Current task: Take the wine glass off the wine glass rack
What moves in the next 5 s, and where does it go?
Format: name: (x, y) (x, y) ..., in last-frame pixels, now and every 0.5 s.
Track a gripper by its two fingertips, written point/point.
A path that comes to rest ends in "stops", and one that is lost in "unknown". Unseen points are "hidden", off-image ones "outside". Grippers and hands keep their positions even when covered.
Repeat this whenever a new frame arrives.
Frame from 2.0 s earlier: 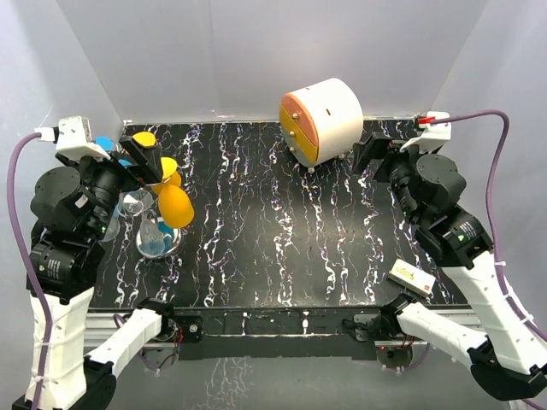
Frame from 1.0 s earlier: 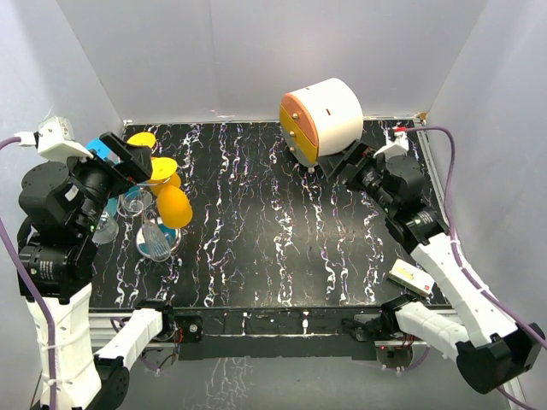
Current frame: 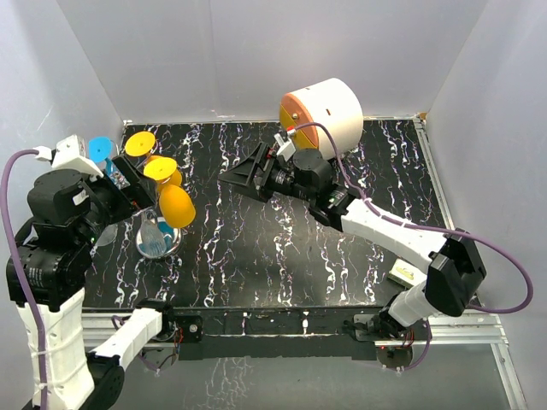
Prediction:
orange wine glass: (172, 195) (170, 195) (170, 195) (172, 195) (171, 195) (170, 195) (170, 194) (171, 194) (169, 194) (162, 192) (157, 188)
robot's left gripper: (118, 196)/(154, 181) (136, 167)/(176, 161) (134, 167)/(174, 162) (135, 169)/(175, 163) (142, 174)/(181, 168) (145, 173)/(179, 168) (145, 173)/(176, 168) (147, 170)/(178, 166) (146, 174)/(177, 171) (135, 176)/(167, 173) (133, 167)/(164, 163)
robot's right gripper: (220, 177)/(233, 188) (228, 186)/(247, 190) (264, 179)/(291, 176) (280, 177)/(310, 172) stops

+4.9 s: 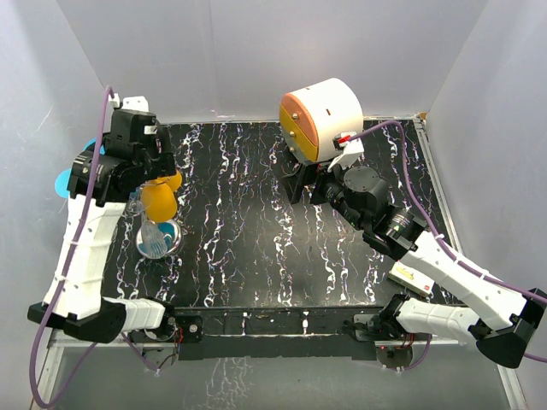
orange wine glass: (156, 190) (169, 177) (209, 164) (254, 163) (274, 178) (320, 189) (368, 184) (354, 189) (339, 191) (332, 189) (330, 189)
robot's left gripper: (131, 169)/(163, 165) (148, 158)/(178, 155) (181, 140)/(207, 134) (214, 146)/(231, 135) (227, 161)/(240, 144) (198, 164)/(221, 150) (183, 167)/(211, 157) (164, 174)/(196, 167) (165, 174)/(197, 168) (160, 175)/(194, 169) (156, 175)/(190, 168)
robot's right gripper: (282, 178)/(312, 172) (281, 178)/(311, 173) (264, 189)/(288, 188) (257, 169)/(266, 173) (277, 176)/(277, 176) (320, 197)/(321, 198) (352, 181)/(353, 181) (340, 188)/(341, 189) (325, 190)/(326, 190) (320, 187)/(321, 187) (318, 190)/(320, 189)

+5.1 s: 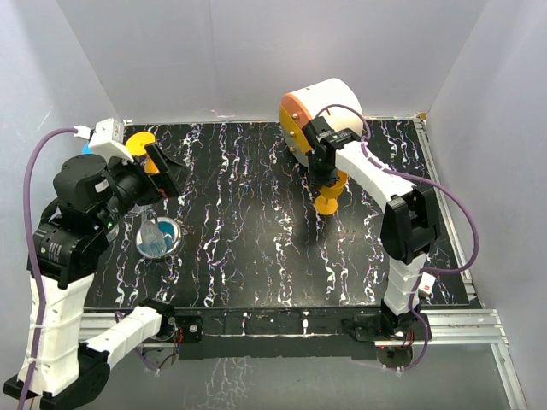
robot's left gripper: (156, 176)/(189, 168) (149, 174)/(184, 165) (124, 179)/(164, 167) (136, 146)/(176, 138) (121, 134)/(160, 125) (119, 146)/(156, 135) (117, 149)/(153, 136) (121, 151)/(155, 138) (125, 149)/(153, 138) (127, 148)/(154, 138) (131, 143)/(158, 133)
robot's right gripper: (317, 189)/(321, 189) (313, 164)/(337, 163) (306, 188)/(331, 184) (299, 184)/(322, 178) (299, 184)/(323, 178) (299, 186)/(323, 180) (299, 188)/(323, 182) stops

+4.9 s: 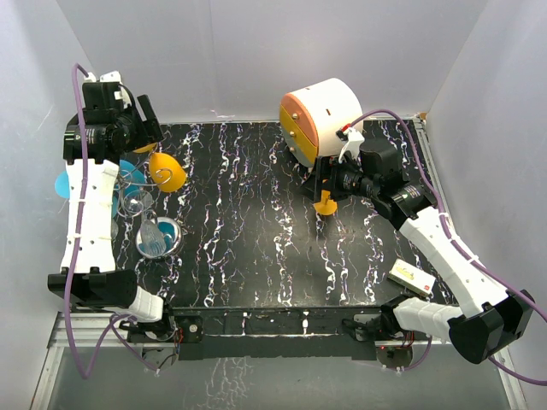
orange wine glass: (161, 163) (162, 162) (155, 164) (147, 162) (147, 146) (192, 118) (225, 135) (241, 152) (271, 165) (322, 175) (348, 181)
robot's left gripper: (131, 144)/(157, 134) (134, 142)/(161, 133) (126, 146)/(155, 138) (117, 145)/(147, 138) (119, 128)/(147, 121) (154, 102)/(176, 90) (192, 121)/(197, 107) (198, 140)/(201, 127) (201, 151)/(204, 135) (190, 160)/(202, 145) (182, 164)/(199, 151)
robot's right gripper: (298, 190)/(320, 185) (297, 190)/(320, 186) (296, 189)/(318, 185) (296, 189)/(318, 185) (296, 189)/(318, 185) (292, 185)/(313, 183) (282, 149)/(286, 158) (261, 154)/(259, 159) (263, 160)/(263, 161) (322, 178)/(323, 178) (400, 164)/(401, 164)

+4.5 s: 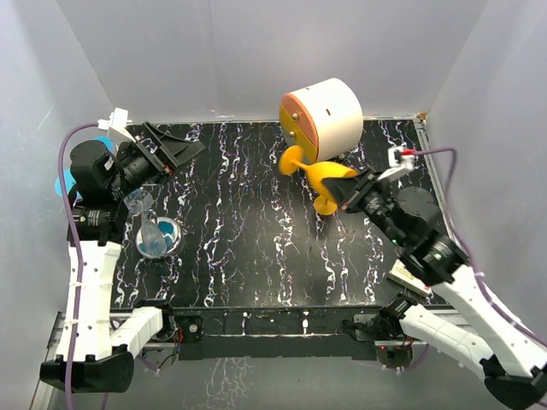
orange wine glass: (321, 175) (348, 181) (374, 186) (371, 189) (365, 189) stops
robot's left gripper: (190, 160)/(202, 145) (182, 164)/(199, 151) (181, 166)/(199, 154) (184, 167)/(202, 156) (183, 169)/(202, 158) (183, 169)/(202, 158) (183, 169)/(202, 157) (180, 166)/(200, 151) (136, 173)/(167, 156) (113, 209)/(150, 191) (105, 213)/(139, 194)
robot's right gripper: (325, 178)/(325, 178) (399, 164)/(400, 164) (376, 180)/(378, 180) (360, 182)/(361, 182) (354, 182)/(355, 182) (354, 184)/(356, 184) (351, 181)/(357, 182) (354, 161)/(368, 163) (325, 178)/(349, 176) (290, 184)/(307, 179) (228, 202)/(240, 206)

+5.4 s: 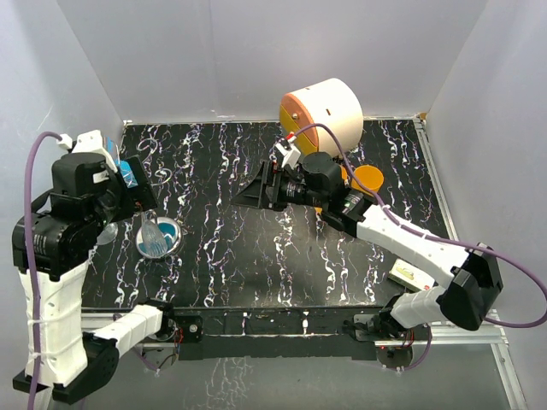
clear ribbed wine glass: (147, 226) (147, 226) (147, 226) (147, 226) (147, 227) (146, 227) (147, 228) (142, 231) (138, 228) (141, 218) (157, 210)
robot's left gripper: (112, 203)/(152, 192) (115, 194)/(159, 191) (116, 199)/(157, 196) (115, 201)/(155, 198) (120, 200)/(149, 198) (122, 200)/(148, 198) (121, 202)/(147, 199) (116, 208)/(142, 205) (107, 202)/(134, 198) (113, 192)/(139, 189) (128, 184)/(153, 182)
robot's right gripper: (231, 200)/(246, 202) (238, 200)/(255, 198) (241, 198)/(260, 196) (243, 200)/(262, 198) (243, 200)/(262, 198) (243, 200)/(262, 198) (243, 200)/(262, 198) (242, 202)/(261, 199) (242, 203)/(262, 199) (246, 200)/(267, 194) (249, 200)/(269, 196)

